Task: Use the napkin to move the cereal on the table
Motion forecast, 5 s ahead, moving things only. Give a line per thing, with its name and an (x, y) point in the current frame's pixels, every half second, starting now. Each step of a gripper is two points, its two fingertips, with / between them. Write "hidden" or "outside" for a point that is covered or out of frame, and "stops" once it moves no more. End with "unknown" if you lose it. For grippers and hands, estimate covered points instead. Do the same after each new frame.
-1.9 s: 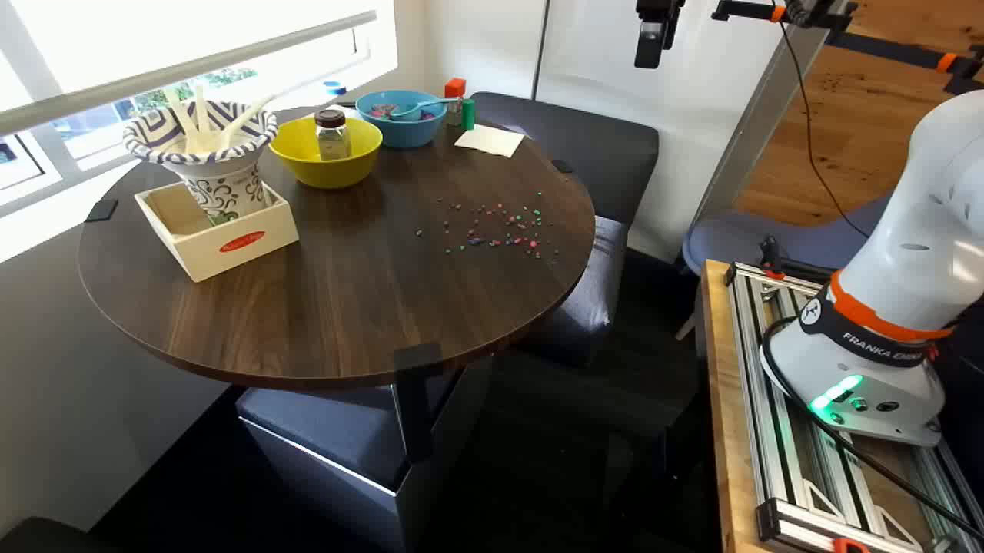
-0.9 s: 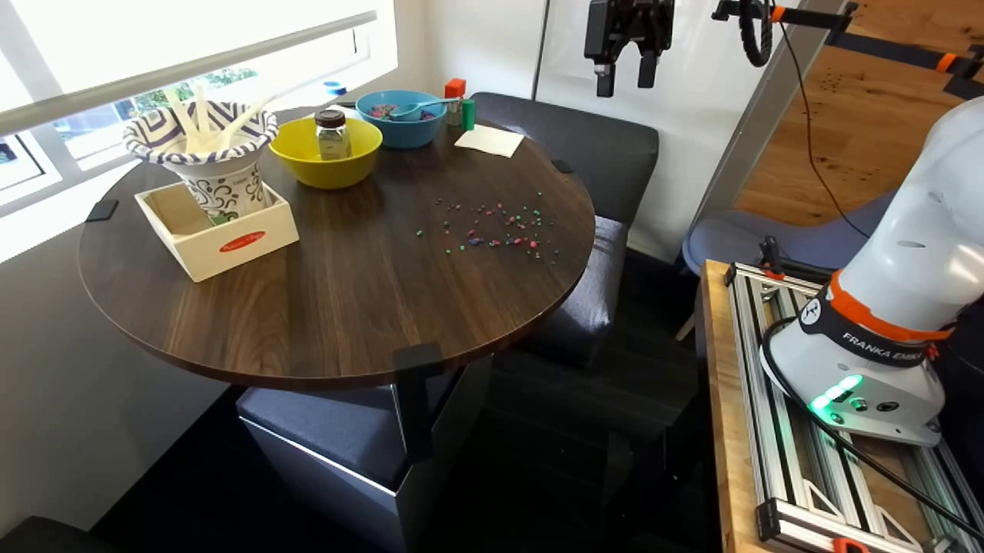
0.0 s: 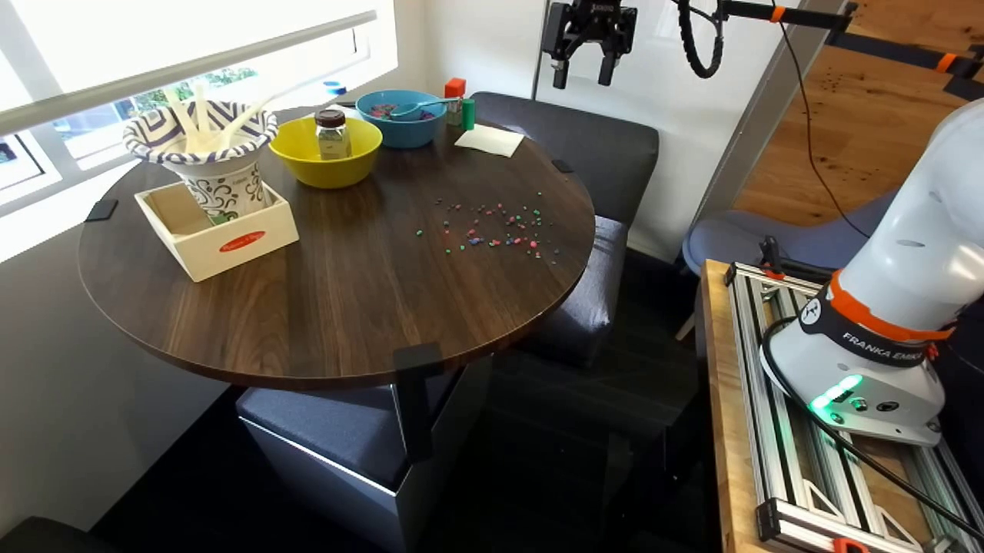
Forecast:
gripper: (604, 86)/(563, 90) (557, 65)/(521, 75) (530, 70)/(498, 84) (508, 85)/(480, 96) (516, 110)/(492, 121) (506, 113)/(483, 125) (506, 131)/(481, 142) (500, 138)/(483, 145) (490, 141)/(488, 142) (483, 143)/(482, 143) (484, 131)/(484, 131)

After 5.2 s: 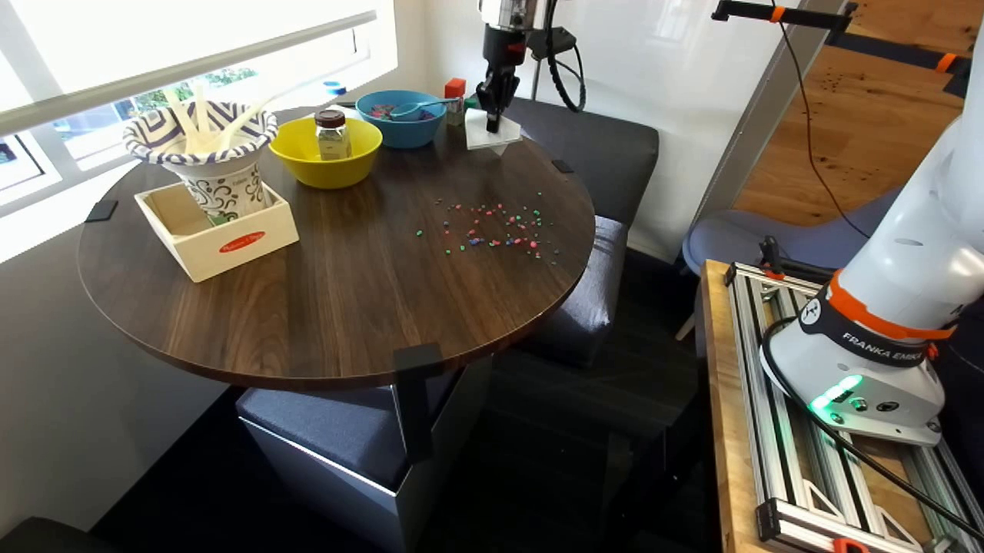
white paper napkin: (490, 131) (515, 132) (542, 133) (569, 133) (580, 138) (579, 146) (577, 154) (567, 166) (557, 176) stops
gripper: (494, 131)/(493, 132) (518, 133)/(517, 133) (545, 129)/(545, 130) (577, 137)/(577, 138) (593, 142)/(593, 142) (593, 143)/(592, 143) (579, 153)/(579, 153) (571, 166)/(570, 166) (557, 183)/(557, 184) (545, 192)/(545, 192) (541, 188)/(541, 189)

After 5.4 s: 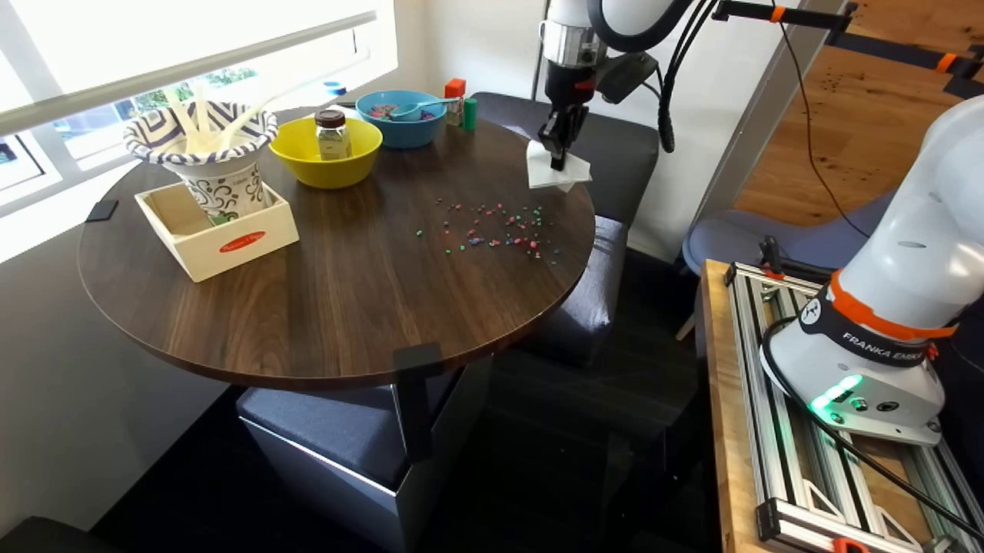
white paper napkin: (557, 167) (566, 165) (575, 163) (558, 178) (536, 195) (527, 204) (510, 202) (492, 199) (483, 182) (481, 150) (459, 162)
gripper: (557, 168)/(557, 168) (573, 158)/(573, 158) (582, 161)/(582, 161) (559, 191)/(559, 191) (535, 199)/(534, 199) (535, 206)/(534, 207) (508, 215)/(508, 216) (482, 214)/(482, 214) (500, 179)/(500, 179) (490, 146)/(490, 147) (457, 163)/(457, 164)

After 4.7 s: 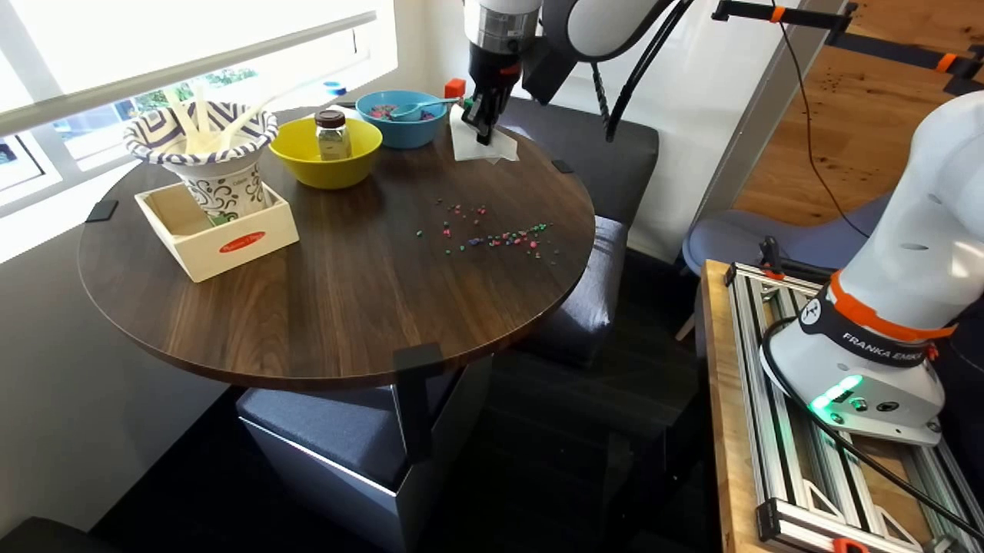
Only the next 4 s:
white paper napkin: (480, 140) (448, 173) (424, 192) (433, 201) (457, 211) (472, 218) (476, 226) (488, 233) (506, 234)
colorful cereal pieces: (497, 232) (497, 232) (497, 232) (497, 233) (499, 235) (501, 237) (504, 239) (509, 242) (516, 244)
gripper: (483, 140)/(482, 141) (451, 175)/(450, 176) (428, 197)/(428, 198) (437, 204)/(437, 205) (468, 214)/(469, 215) (479, 217)/(480, 218) (482, 225)/(483, 226) (501, 233)/(502, 234) (525, 236)/(526, 236)

